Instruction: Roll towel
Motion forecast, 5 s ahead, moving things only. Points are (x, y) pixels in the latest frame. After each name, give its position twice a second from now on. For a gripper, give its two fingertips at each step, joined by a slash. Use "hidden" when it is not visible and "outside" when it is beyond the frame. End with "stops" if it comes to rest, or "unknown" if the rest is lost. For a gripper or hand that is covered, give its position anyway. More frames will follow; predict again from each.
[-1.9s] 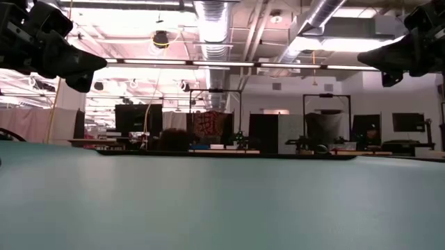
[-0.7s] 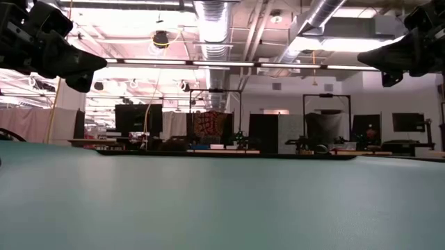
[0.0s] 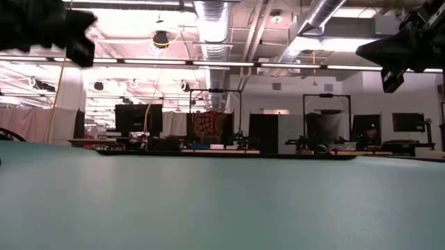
black towel with white tag: hidden hidden hidden hidden hidden hidden hidden hidden (165, 83) (191, 87) (194, 103)
robot's left gripper: (92, 3)/outside (119, 4)/outside (83, 87)/(76, 78) (24, 126)/(22, 122) (7, 138)/(3, 135) outside outside (50, 126)/(50, 126) (157, 6)/(157, 6) outside outside
robot's right gripper: (355, 48)/(354, 50) (352, 58)/(350, 62) (354, 58)/(350, 66) (356, 57)/(351, 66) (356, 58)/(351, 66) (355, 58)/(350, 66) (355, 58)/(351, 66) (356, 58)/(351, 66) (351, 50)/(347, 59) (333, 45)/(330, 54) (251, 27)/(252, 33)

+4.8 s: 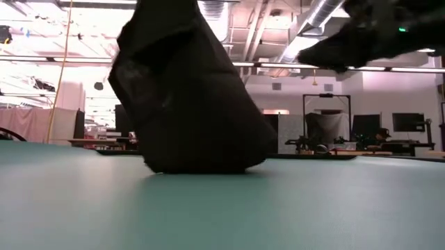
black towel with white tag: (189, 97) (200, 111) (197, 111) (195, 112) (196, 111) (197, 112) (201, 123) (206, 133) (208, 142) stops
robot's left gripper: outside outside outside outside outside outside (172, 37)/(170, 37) (152, 73)/(144, 73) (179, 92)/(169, 103) (171, 88)/(171, 90) (171, 104)/(172, 108)
robot's right gripper: (290, 47)/(288, 52) (213, 14)/(217, 22) (189, 36)/(197, 42) (196, 28)/(204, 34) (191, 33)/(198, 40) (193, 22)/(193, 23) (214, 59)/(214, 59) (224, 90)/(224, 90) (222, 92)/(222, 92) stops

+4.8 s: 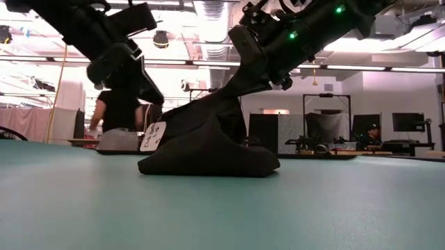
black towel with white tag: (209, 144) (209, 144) (209, 144) (204, 118) (200, 92) (199, 73) (205, 82) (185, 63) (160, 46) (159, 93) (159, 122)
robot's left gripper: (169, 95)/(170, 99) (172, 115)/(174, 121) (176, 121)/(176, 123) (172, 101)/(172, 101) (151, 17)/(151, 17) outside outside outside outside (100, 33)/(100, 33) (98, 58)/(98, 58)
robot's right gripper: (222, 93)/(222, 93) (221, 93)/(221, 93) (221, 93)/(221, 93) (221, 92)/(221, 92) (242, 35)/(242, 35) outside outside outside outside (251, 71)/(251, 70) (245, 94)/(245, 93)

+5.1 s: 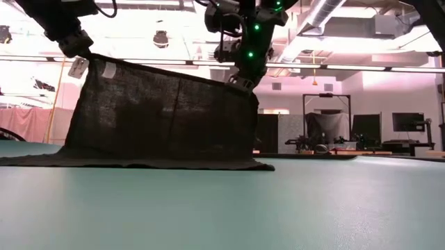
black towel with white tag: (160, 123) (160, 138) (149, 153) (143, 160) (140, 161) (135, 164) (115, 165) (97, 164) stops
robot's left gripper: (97, 60)/(97, 60) (93, 66)/(94, 69) (104, 68)/(106, 74) (130, 83)/(130, 82) (159, 120)/(159, 120) (166, 180)/(166, 180) (53, 156)/(53, 156) (72, 138)/(72, 138) stops
robot's right gripper: (244, 93)/(244, 93) (232, 102)/(235, 99) (238, 108)/(244, 103) (217, 115)/(218, 113) (234, 126)/(233, 125) (241, 95)/(241, 95) (199, 105)/(199, 105) (151, 129)/(152, 123) (157, 144)/(158, 137) (158, 153)/(158, 147) (158, 151)/(158, 149)

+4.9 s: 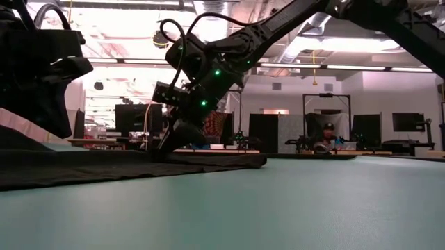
black towel with white tag: (97, 164) (111, 157) (143, 161) (160, 164) (177, 166) (188, 168) (199, 160) (182, 167) (174, 171) (170, 172) (170, 172)
robot's left gripper: (73, 138)/(73, 138) (77, 141)/(77, 141) (70, 150)/(70, 150) (73, 160)/(73, 160) (104, 135)/(104, 135) (102, 152)/(102, 152) (79, 178)/(79, 178) (65, 186)/(65, 186) (39, 194)/(39, 194) (34, 192)/(34, 192) (35, 192)/(35, 192)
robot's right gripper: (158, 151)/(158, 148) (168, 113)/(168, 113) (225, 128)/(225, 128) (283, 139)/(283, 139) (291, 157)/(291, 157) (297, 147)/(297, 147) (293, 110)/(293, 110) (330, 137)/(332, 131) (237, 146)/(243, 142) (199, 161)/(205, 155) (196, 159)/(201, 156)

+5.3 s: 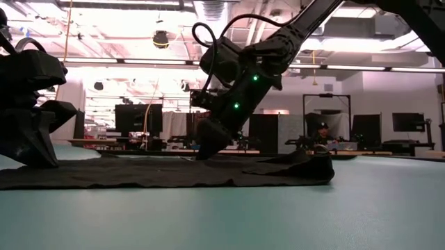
black towel with white tag: (170, 172) (168, 172) (156, 164) (153, 163) (159, 166) (157, 167) (156, 168) (155, 168) (155, 168) (158, 168) (167, 167)
robot's left gripper: (35, 192)/(35, 192) (36, 192)/(36, 192) (36, 192)/(36, 192) (35, 192)/(35, 192) (33, 192)/(33, 192) (42, 181)/(39, 182) (43, 140)/(30, 142) (25, 128)/(8, 127) (7, 153)/outside (6, 159)/outside (0, 163)/outside
robot's right gripper: (196, 159)/(200, 156) (203, 160)/(204, 160) (220, 129)/(220, 129) (252, 146)/(252, 146) (275, 153)/(279, 151) (268, 132)/(276, 128) (235, 85)/(229, 91) (224, 139)/(211, 139) (225, 159)/(214, 157) (225, 173)/(219, 171) (236, 161)/(233, 161)

